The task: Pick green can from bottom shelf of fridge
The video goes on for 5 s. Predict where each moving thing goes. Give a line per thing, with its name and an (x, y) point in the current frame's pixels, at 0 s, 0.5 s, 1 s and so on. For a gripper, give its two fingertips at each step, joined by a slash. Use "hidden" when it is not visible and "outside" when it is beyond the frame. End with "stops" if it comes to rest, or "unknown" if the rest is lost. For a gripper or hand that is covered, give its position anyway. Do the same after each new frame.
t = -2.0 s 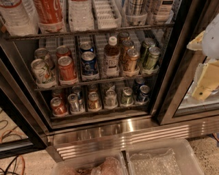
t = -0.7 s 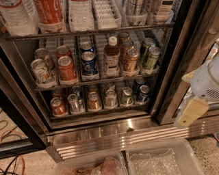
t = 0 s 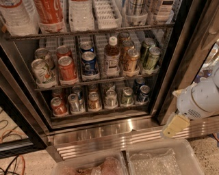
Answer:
robot gripper with yellow fingers: (163, 136)/(173, 93) (160, 136)/(171, 94) (145, 140)/(160, 104) (131, 145)/(150, 114) (126, 145)/(147, 117) (122, 144)/(147, 119) (121, 140)/(152, 118) (121, 139)/(157, 120) (123, 132)/(162, 117) (120, 132)/(158, 117) (116, 132)/(154, 117)

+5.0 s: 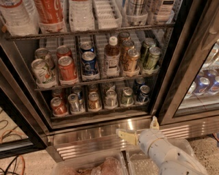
robot gripper with yellow fingers: (116, 132)/(154, 117) (112, 132)/(148, 119) (112, 132)/(149, 119) (112, 130)/(147, 119) (110, 126)/(142, 116) (109, 121)/(137, 114) (109, 117)/(136, 109) (108, 116)/(139, 108) (107, 116)/(142, 107) (102, 118)/(136, 106) (102, 117)/(134, 105)

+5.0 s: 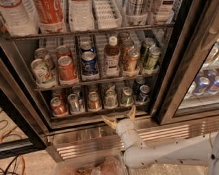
robot gripper with yellow fingers: (102, 117)/(134, 105) (107, 113)/(139, 103) (110, 110)/(139, 101) (111, 109)/(136, 100) (113, 107)/(133, 99) (117, 103)/(136, 98) (120, 99)/(139, 97) (120, 98)/(138, 95) (119, 97)/(136, 95) (119, 97)/(134, 94) (119, 96)/(134, 94)

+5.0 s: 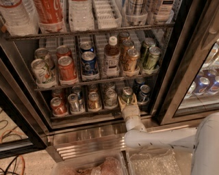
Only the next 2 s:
green can: (127, 96) (126, 92) (126, 92) (126, 95) (127, 98)
robot gripper with yellow fingers: (119, 96)/(134, 94) (119, 92)/(134, 89) (119, 93)/(134, 89) (119, 97)/(135, 92) (118, 100)/(135, 94)

